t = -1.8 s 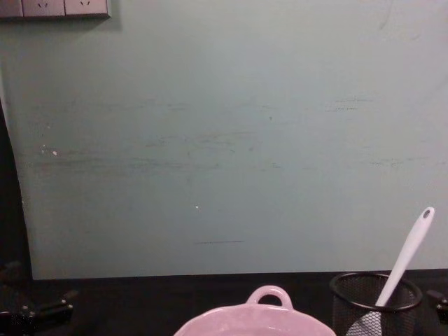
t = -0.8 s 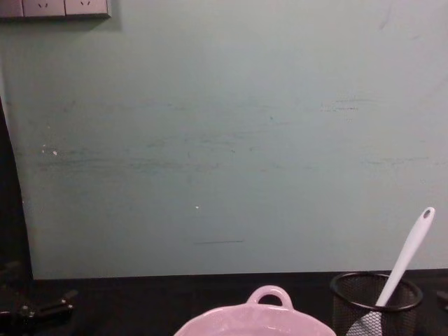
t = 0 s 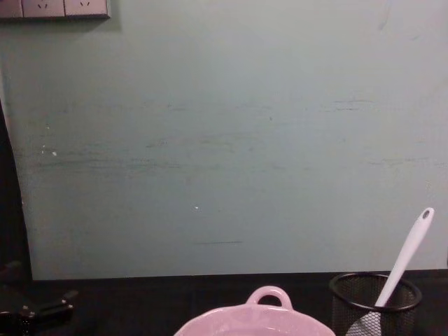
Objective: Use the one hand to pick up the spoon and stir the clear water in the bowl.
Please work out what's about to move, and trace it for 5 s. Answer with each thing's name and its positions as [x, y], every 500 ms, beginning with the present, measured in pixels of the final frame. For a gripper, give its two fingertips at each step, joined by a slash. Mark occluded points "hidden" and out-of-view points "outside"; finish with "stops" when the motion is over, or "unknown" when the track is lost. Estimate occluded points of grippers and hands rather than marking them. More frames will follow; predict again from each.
white silicone spatula: [389, 288] [389, 288] [389, 288] [389, 288] [389, 288] [390, 287] [368, 253] [339, 210] [311, 167] [282, 238] [249, 290]
robot's right gripper: outside [422, 238]/outside [388, 228]/[427, 245] [382, 227]/[422, 245] [387, 229]/[417, 243] [399, 234]/[409, 239] [412, 218]/[418, 220] [424, 136]/[430, 137] [329, 76]/[335, 77] [265, 173]/[270, 172] [239, 234]/[245, 230]

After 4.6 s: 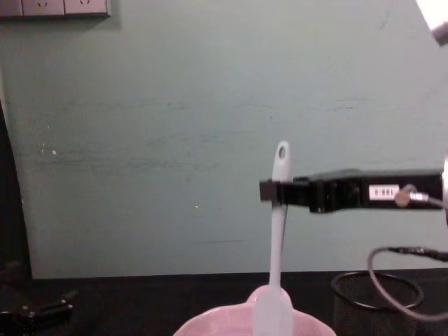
white silicone spatula: [277, 258] [242, 297] [239, 279] [240, 292] [242, 299] [242, 279] [237, 281] [231, 288] [233, 292] [247, 294] [261, 295]
robot's right gripper: [265, 190]/[271, 188] [229, 236]/[235, 233] [225, 222]/[231, 218] [258, 228]/[264, 224] [220, 245]/[226, 241] [218, 222]/[225, 219] [258, 214]/[265, 211] [243, 232]/[249, 229] [202, 228]/[209, 226] [230, 211]/[237, 209] [263, 224]/[270, 221]

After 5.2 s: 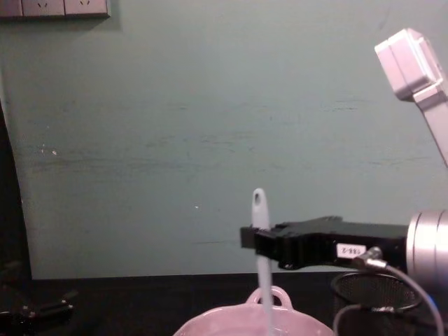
white silicone spatula: [266, 295] [215, 288] [240, 273] [277, 278] [235, 293] [243, 292] [262, 287] [266, 284] [221, 284] [240, 267] [244, 281]
robot's right gripper: [247, 235]/[255, 232] [192, 227]/[200, 225] [227, 208]/[235, 206] [268, 221]/[276, 218] [221, 237]/[229, 235] [212, 219]/[220, 217] [262, 213]/[270, 211] [252, 226]/[260, 224] [200, 227]/[209, 225] [232, 205]/[240, 202] [266, 220]/[274, 217]

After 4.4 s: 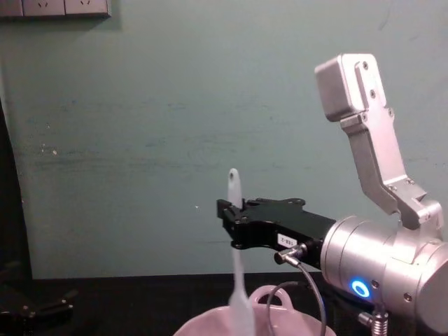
white silicone spatula: [239, 265] [243, 279] [247, 293] [219, 281] [262, 265] [268, 284] [226, 289] [236, 272] [272, 276] [251, 294] [233, 289]
robot's right gripper: [221, 206]/[229, 203] [266, 214]/[274, 211] [231, 228]/[239, 226] [206, 219]/[215, 218] [244, 207]/[252, 204] [257, 224]/[265, 221] [207, 234]/[215, 232] [221, 212]/[229, 210] [255, 220]/[263, 216] [240, 238]/[248, 236] [214, 228]/[222, 227]

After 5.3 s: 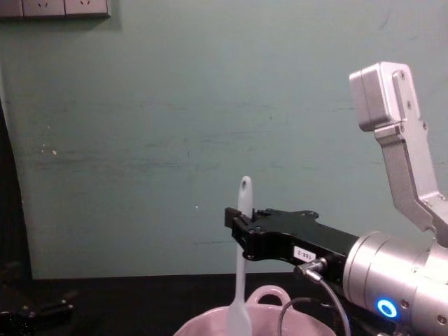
white silicone spatula: [241, 274] [268, 243] [290, 218] [339, 181] [370, 188] [389, 207] [391, 241] [396, 263] [393, 274] [395, 275] [392, 279]
robot's right gripper: [231, 215]/[239, 212] [260, 181]/[269, 179] [288, 151]/[296, 150] [344, 112]/[352, 113] [387, 109]/[395, 111] [400, 139]/[408, 141] [403, 180]/[411, 183] [406, 199]/[414, 202] [405, 213]/[413, 217] [407, 216]/[415, 219] [403, 222]/[411, 225]

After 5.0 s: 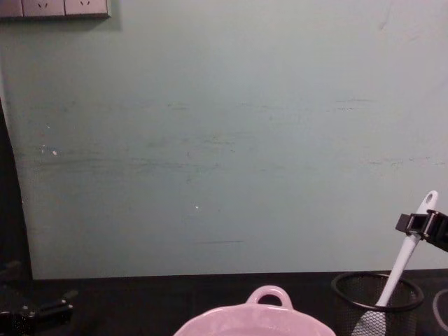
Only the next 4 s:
robot's right gripper: [403, 222]/[411, 225] [405, 222]/[412, 225] [400, 222]/[406, 226] [400, 224]/[407, 227] [391, 219]/[411, 230] [381, 214]/[421, 235] [411, 223]/outside outside outside

